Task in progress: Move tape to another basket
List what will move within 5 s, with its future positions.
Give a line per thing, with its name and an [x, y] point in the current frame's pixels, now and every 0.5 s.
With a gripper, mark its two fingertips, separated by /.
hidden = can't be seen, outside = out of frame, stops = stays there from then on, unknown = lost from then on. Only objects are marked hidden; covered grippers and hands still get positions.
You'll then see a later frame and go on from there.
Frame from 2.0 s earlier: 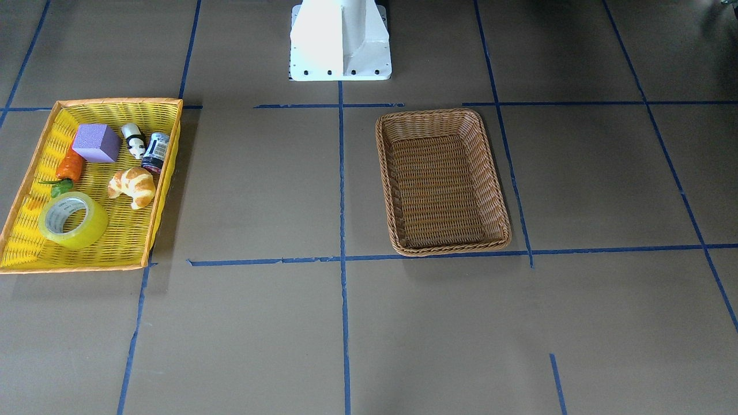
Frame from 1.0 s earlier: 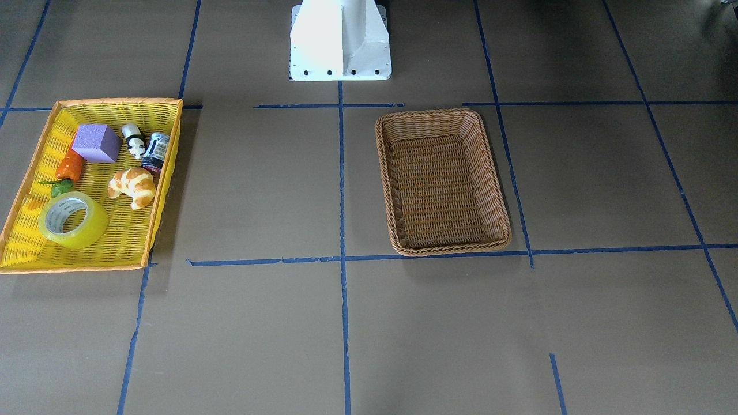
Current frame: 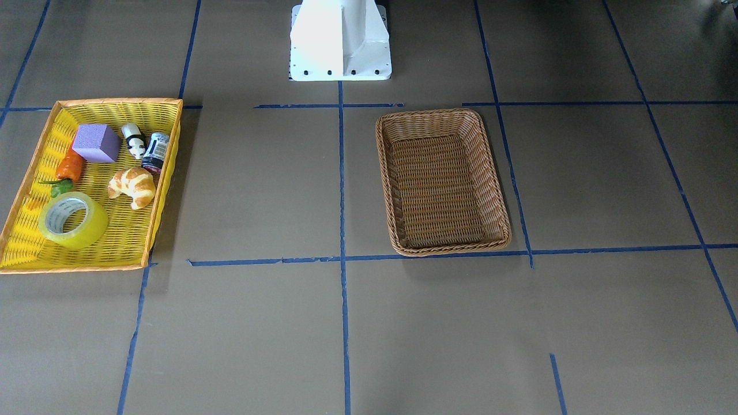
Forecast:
yellow tape roll: [74, 219] [74, 219] [74, 219] [74, 219] [74, 219] [74, 219] [74, 219] [74, 219] [76, 218] [77, 216] [114, 205]
robot's right gripper: outside outside [22, 218]/outside [68, 229]/[24, 233] [71, 227]/[28, 230] [72, 218]/[30, 220] [84, 217]/[42, 220] [85, 219]/[49, 221] [74, 221]/[60, 222] [66, 220]/[58, 221] [84, 218]/[76, 219]

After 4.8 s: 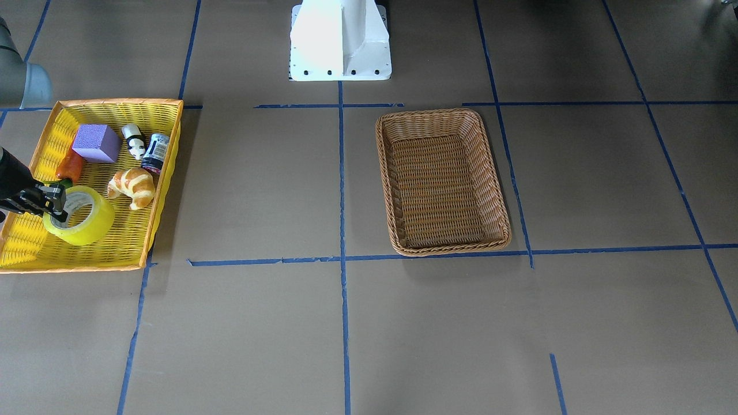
yellow tape roll: [78, 216] [166, 190] [239, 160] [281, 123] [323, 86] [338, 58] [344, 34] [351, 15] [358, 14] [366, 13] [371, 12]
robot's left gripper: outside outside outside/[736, 141] [670, 158]/[640, 148] [571, 148]/[548, 140] [488, 124]/[470, 111] [450, 79]/[451, 59] [424, 35]/[434, 15] [393, 13]/outside [375, 3]/outside [368, 0]/outside
robot's right gripper: [70, 218]/[61, 219] [136, 207]/[128, 207] [243, 160]/[236, 160] [291, 125]/[286, 126] [317, 89]/[312, 91] [335, 58]/[330, 62] [342, 30]/[339, 36] [347, 16]/[344, 22] [355, 11]/[351, 17] [358, 15]/[355, 20] [362, 15]/[358, 20]

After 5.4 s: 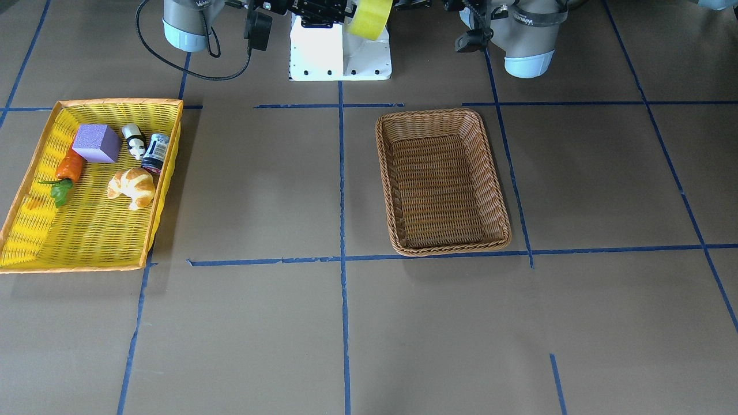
yellow tape roll: [371, 12] [382, 6] [390, 8] [399, 15] [409, 45] [417, 95] [427, 128] [449, 170] [449, 180] [447, 186] [445, 189]
robot's left gripper: outside outside outside [382, 1]/[382, 0] [385, 51]/[385, 50] [386, 97]/[386, 96] [413, 142]/[412, 142] [423, 178]/[421, 178] [425, 188]/[424, 188] [425, 184]/[423, 184] [445, 166]/[408, 163]
robot's right gripper: [362, 15]/[359, 20] [364, 10]/[355, 26] [362, 4]/[348, 31] [358, 8]/[344, 35] [333, 39]/[315, 72] [291, 99]/[264, 123] [241, 158]/[201, 169] [159, 176]/[110, 188] [105, 177]/[52, 190] [98, 176]/[44, 189] [94, 175]/[40, 188]

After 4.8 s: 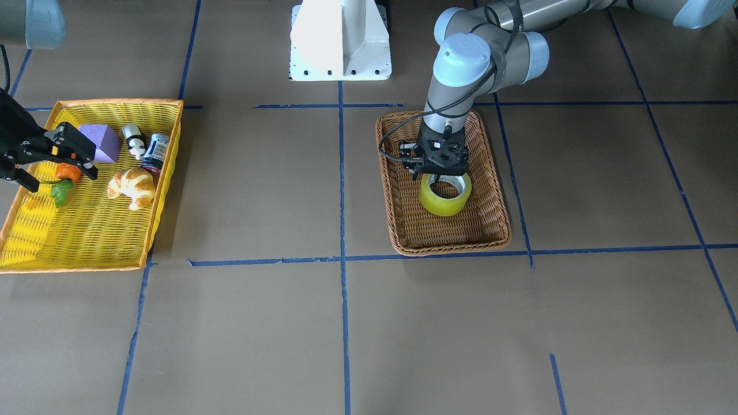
robot's left gripper: [433, 177]/[412, 175] [463, 149]/[419, 148] [539, 139]/[492, 134] [650, 144]/[603, 137] outside/[703, 145] outside outside outside stops
robot's right gripper: [97, 175]/[43, 188] [77, 176]/[22, 189] outside outside outside outside outside outside outside outside outside

